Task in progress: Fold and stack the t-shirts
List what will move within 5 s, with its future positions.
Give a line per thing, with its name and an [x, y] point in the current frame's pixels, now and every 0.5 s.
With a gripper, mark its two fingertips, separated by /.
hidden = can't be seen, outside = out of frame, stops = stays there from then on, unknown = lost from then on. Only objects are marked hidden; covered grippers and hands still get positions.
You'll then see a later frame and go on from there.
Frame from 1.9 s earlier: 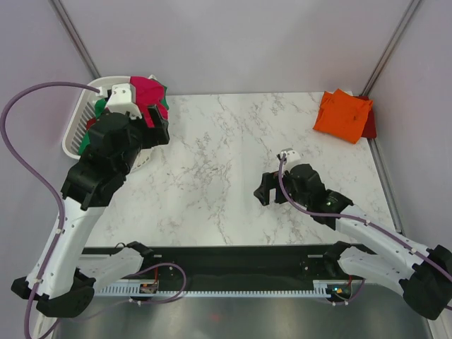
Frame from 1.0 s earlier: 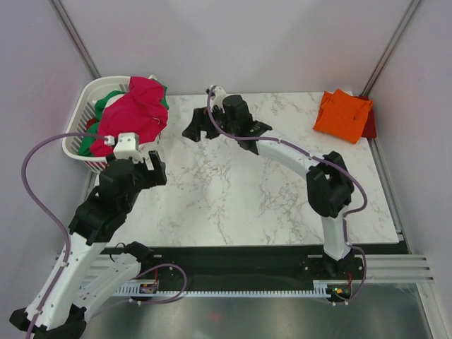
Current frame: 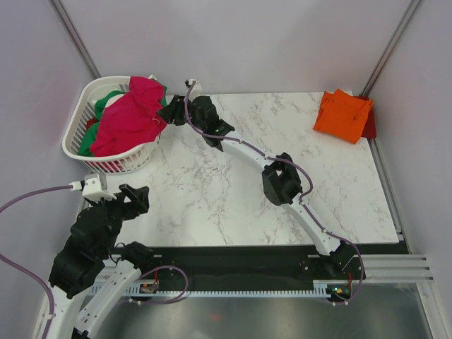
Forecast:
crimson t-shirt: [131, 119] [131, 119] [135, 114] [309, 163] [319, 174] [323, 180] [323, 180] [312, 173] [242, 138] [220, 162] [221, 162]
robot's left gripper: [126, 191]/[146, 186] [125, 190]/[146, 185] [126, 190]/[146, 185] [127, 189]/[147, 184] [167, 184]/[185, 182] [244, 178]/[262, 179] [273, 175]/[290, 177] [282, 172]/[282, 172] [208, 81]/[223, 77] [204, 155]/[219, 153] [190, 159]/[208, 156]
robot's right gripper: [157, 114]/[164, 113] [161, 115]/[161, 115] [187, 84]/[187, 84] [290, 104]/[314, 111] [306, 133]/[331, 140] [309, 145]/[334, 153] [309, 153]/[334, 160] [311, 154]/[337, 160] [311, 149]/[337, 155] [286, 169]/[309, 174] [257, 195]/[277, 195]

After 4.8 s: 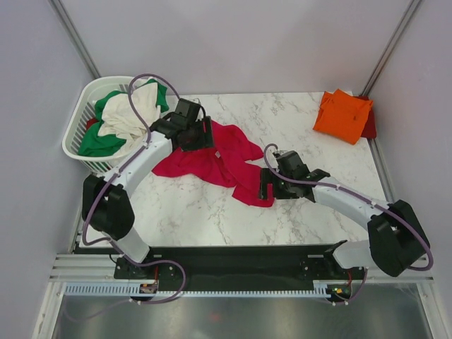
crimson t-shirt: [220, 162] [222, 161] [225, 159] [231, 158] [236, 158] [236, 158] [232, 155] [269, 156] [304, 160] stops
robot's left gripper: [198, 148]/[214, 145] [178, 175]/[196, 173] [171, 174]/[189, 172] [170, 175]/[188, 173] [170, 175]/[188, 173] [171, 177]/[189, 175] [171, 177]/[189, 175] [171, 175]/[189, 172] [207, 183]/[223, 185] [271, 189]/[290, 194] [281, 185]/[299, 189]
robot's right gripper: [258, 196]/[279, 196] [253, 201]/[273, 200] [266, 190]/[266, 190] [293, 153]/[318, 156] [285, 175]/[308, 178] [291, 183]/[310, 187] [298, 184]/[298, 184] [355, 72]/[355, 72] [330, 122]/[330, 122] [336, 120]/[336, 120] [332, 123]/[332, 123]

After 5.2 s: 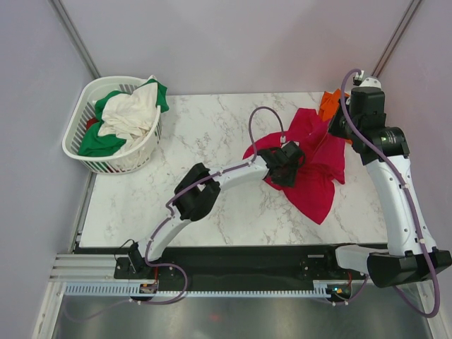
crimson t-shirt: [304, 160] [263, 157] [251, 158] [252, 160] [252, 160] [252, 160] [252, 160] [255, 156] [263, 173] [267, 184] [261, 176]
robot's left gripper: [283, 185]/[291, 187] [205, 164]/[214, 164] [192, 159]/[210, 159] [183, 205]/[200, 204] [192, 209]/[206, 207] [192, 211]/[204, 209] [197, 208]/[197, 208] [200, 188]/[200, 188] [154, 125]/[154, 125] [144, 117]/[144, 117] [183, 113]/[194, 110]
robot's right gripper: [331, 123]/[331, 123] [328, 124]/[328, 124] [322, 132]/[322, 132] [318, 140]/[318, 140] [318, 142]/[318, 142] [318, 144]/[318, 144] [318, 145]/[318, 145] [321, 140]/[321, 140] [422, 125]/[422, 125] [449, 100]/[449, 100] [288, 73]/[305, 81]

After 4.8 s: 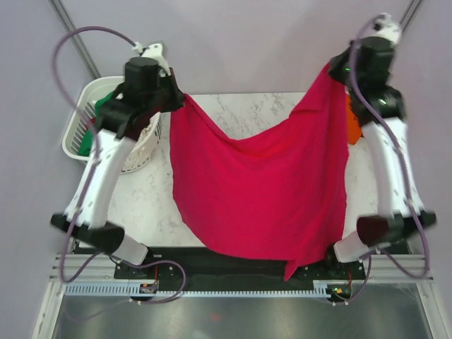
crimson t-shirt: [265, 182] [256, 167] [254, 165] [254, 165] [254, 165] [246, 168] stops
robot's left gripper: [182, 96]/[182, 96] [176, 131]/[193, 127] [176, 123]/[193, 119] [178, 157]/[193, 154] [175, 178]/[188, 174] [169, 195]/[181, 190] [171, 192]/[183, 188] [170, 184]/[185, 179] [178, 157]/[192, 152] [199, 126]/[211, 123] [184, 123]/[196, 118]
robot's right gripper: [334, 60]/[334, 60] [284, 113]/[303, 119] [297, 88]/[319, 96] [275, 130]/[294, 136] [267, 122]/[284, 127] [240, 122]/[257, 125] [263, 117]/[279, 123] [257, 122]/[275, 125] [288, 159]/[310, 164] [282, 168]/[303, 172] [281, 165]/[302, 169]

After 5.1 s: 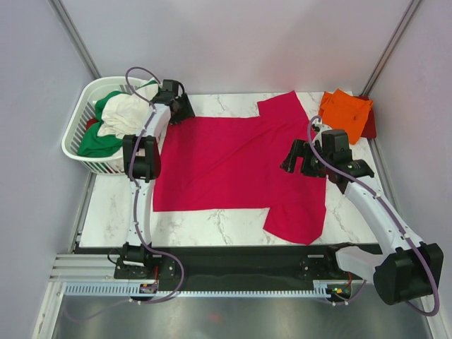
robot's left gripper: [183, 123]/[194, 118] [178, 124]/[191, 118] [179, 120]/[194, 113] [161, 129]/[178, 122] [152, 199]/[168, 190] [150, 212]/[163, 202] [150, 213]/[162, 204] [156, 207]/[159, 205] [158, 204]/[158, 204] stops
robot's right gripper: [281, 166]/[302, 169] [282, 165]/[302, 168] [282, 162]/[303, 165] [286, 158]/[307, 160] [282, 170]/[303, 173] [281, 172]/[301, 174] [280, 173]/[300, 175] [281, 173]/[301, 175] [302, 189]/[325, 198] [298, 220]/[320, 233] [296, 230]/[312, 241]

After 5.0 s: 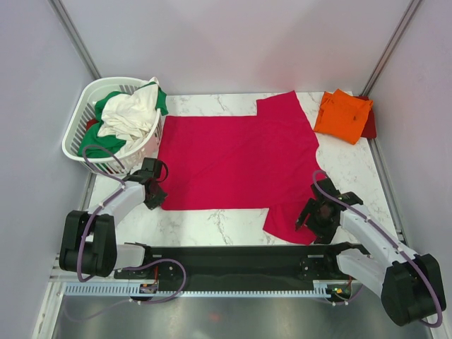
crimson t-shirt: [248, 166] [248, 166] [247, 163] [247, 160] [246, 149] [245, 146] stops
robot's left gripper: [159, 204]/[159, 204] [159, 204]/[159, 204] [165, 202]/[165, 202] [168, 197]/[168, 197] [165, 167]/[165, 167] [163, 158]/[163, 158] [171, 146]/[171, 146] [164, 145]/[175, 139] [156, 170]/[167, 164] [159, 169]/[172, 162] [160, 167]/[173, 160]
robot's right gripper: [295, 230]/[313, 242] [302, 235]/[302, 235] [313, 208]/[313, 208] [316, 198]/[316, 198] [309, 153]/[309, 153] [308, 137]/[308, 137] [307, 131]/[307, 131] [303, 113]/[322, 121] [318, 155]/[336, 167] [310, 166]/[325, 177] [321, 176]/[321, 176]

